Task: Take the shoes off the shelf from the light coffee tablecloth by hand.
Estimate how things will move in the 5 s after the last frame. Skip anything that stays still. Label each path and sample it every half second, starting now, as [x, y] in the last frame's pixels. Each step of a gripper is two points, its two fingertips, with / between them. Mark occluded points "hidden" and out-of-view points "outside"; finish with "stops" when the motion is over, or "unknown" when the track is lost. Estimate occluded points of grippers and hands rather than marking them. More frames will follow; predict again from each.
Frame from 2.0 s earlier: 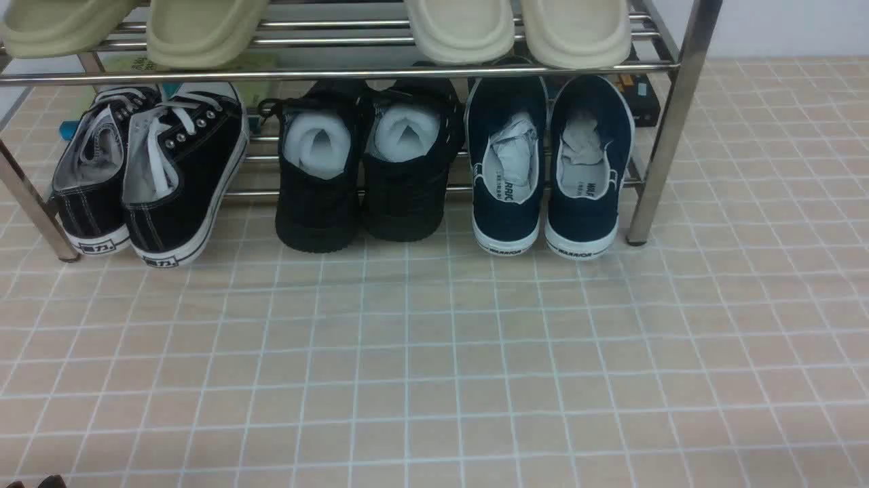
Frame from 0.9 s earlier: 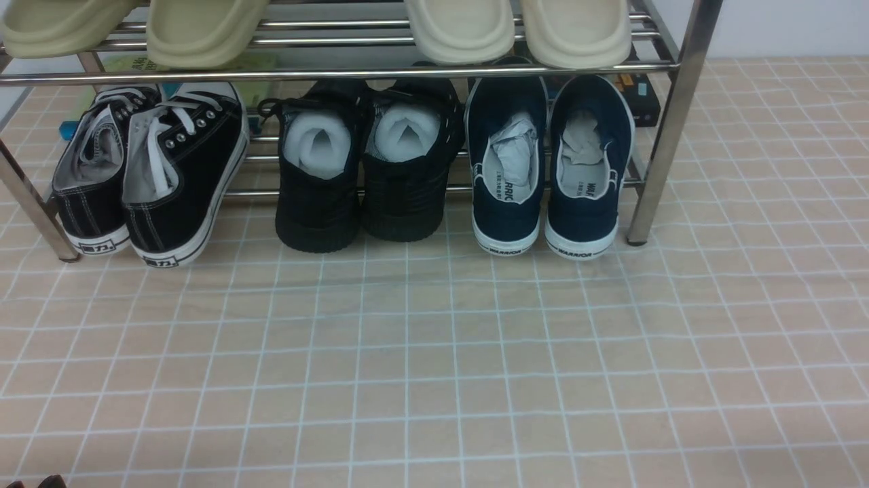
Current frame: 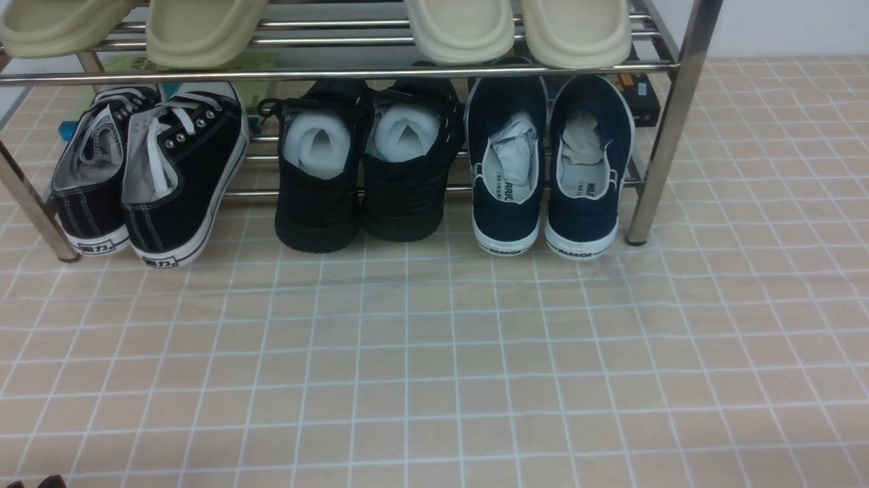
navy slip-on shoe: [506, 163] [506, 163] [506, 163] [506, 163] [506, 163] [506, 163] [506, 163] [506, 163] [507, 164] [508, 165] [533, 169]
robot's right gripper: outside outside outside [704, 317]/[706, 317] [580, 214]/[593, 212] [539, 172]/[569, 168] [536, 155]/[566, 152] [473, 163]/[502, 161] [462, 178]/[490, 176] [477, 180]/[483, 180] [498, 170]/[505, 169]

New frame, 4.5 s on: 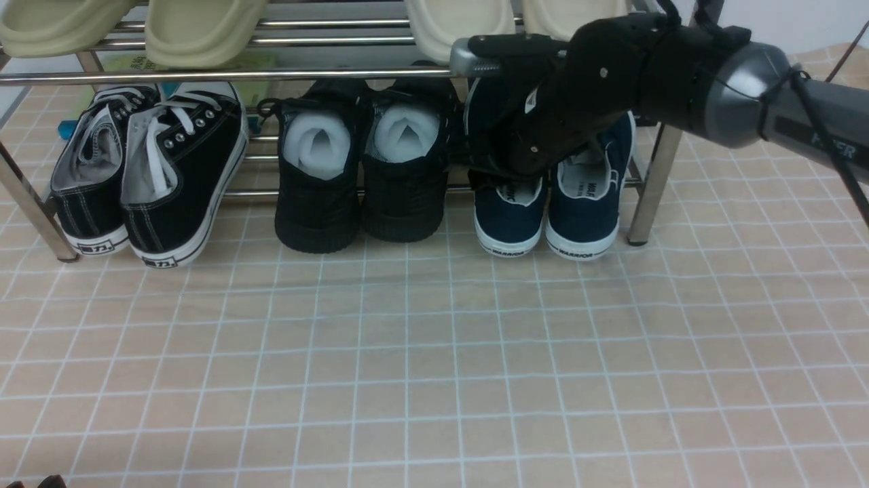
navy slip-on shoe: [508, 165] [533, 169] [559, 172] [584, 175] [587, 279] [505, 369] [522, 330] [516, 351] [513, 358] stops
robot's right gripper: [477, 180]/[483, 180] [498, 170]/[505, 169] [499, 178]/[506, 176] [571, 154]/[579, 150] [574, 255]/[582, 253] [496, 364]/[505, 360] [507, 330]/[516, 328] [486, 342]/[505, 337] [475, 317]/[508, 306] [581, 194]/[584, 194] [555, 180]/[590, 173]

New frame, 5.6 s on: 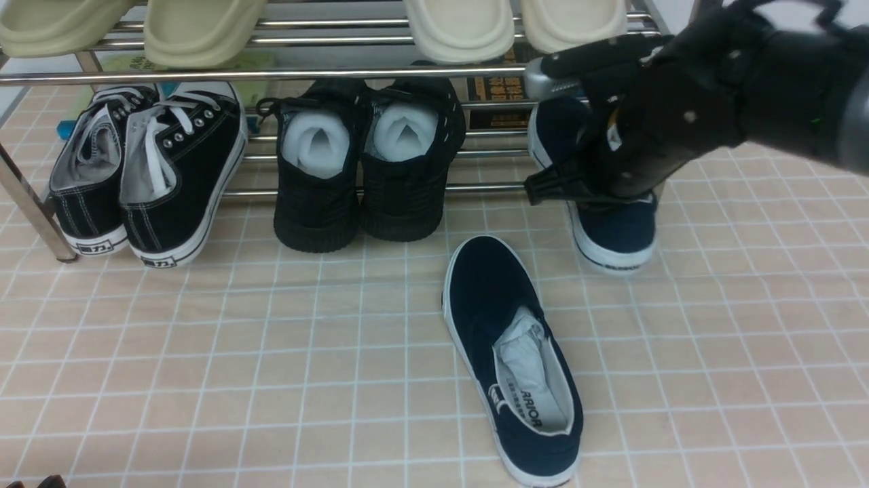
navy slip-on shoe: [595, 179] [667, 290] [626, 281] [614, 302] [610, 310] [606, 317] [603, 324] stops
robot's right gripper: [583, 196]/[588, 195] [658, 276]/[664, 273] [625, 282]/[630, 279] [611, 325]/[616, 321] [590, 339]/[614, 325] [634, 278]/[650, 267] outside outside outside outside outside

